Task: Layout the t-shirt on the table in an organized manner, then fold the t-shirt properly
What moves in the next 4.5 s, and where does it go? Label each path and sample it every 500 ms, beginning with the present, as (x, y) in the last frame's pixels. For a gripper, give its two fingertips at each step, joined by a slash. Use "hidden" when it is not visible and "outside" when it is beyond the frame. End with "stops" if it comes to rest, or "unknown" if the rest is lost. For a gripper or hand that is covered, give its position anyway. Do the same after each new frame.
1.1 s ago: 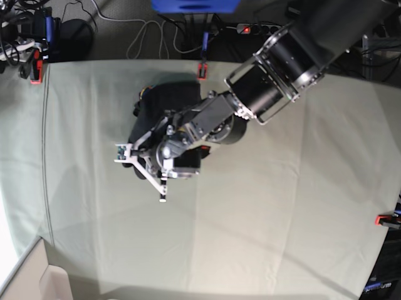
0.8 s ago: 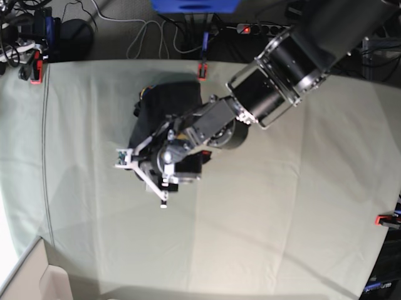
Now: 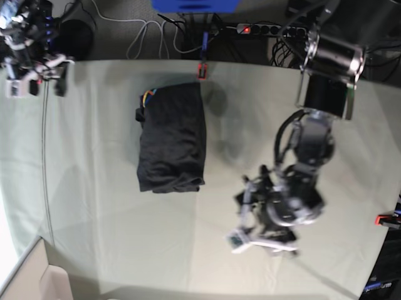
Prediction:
robot's left gripper: (263, 238)/(248, 215) (362, 158)/(340, 149) (373, 124)/(351, 116) (372, 121)/(350, 113) (367, 105)/(345, 97) (375, 76)/(354, 70) (383, 62)/(368, 61) (353, 56)/(353, 56) (305, 42)/(305, 42) (291, 35)/(291, 35)
robot's right gripper: (65, 93)/(42, 92) (106, 137)/(102, 138) (154, 131)/(154, 132) (149, 145)/(148, 145) (176, 169)/(175, 170) (197, 202)/(197, 202) (148, 195)/(147, 195) (85, 95)/(84, 95) (99, 19)/(98, 18) outside

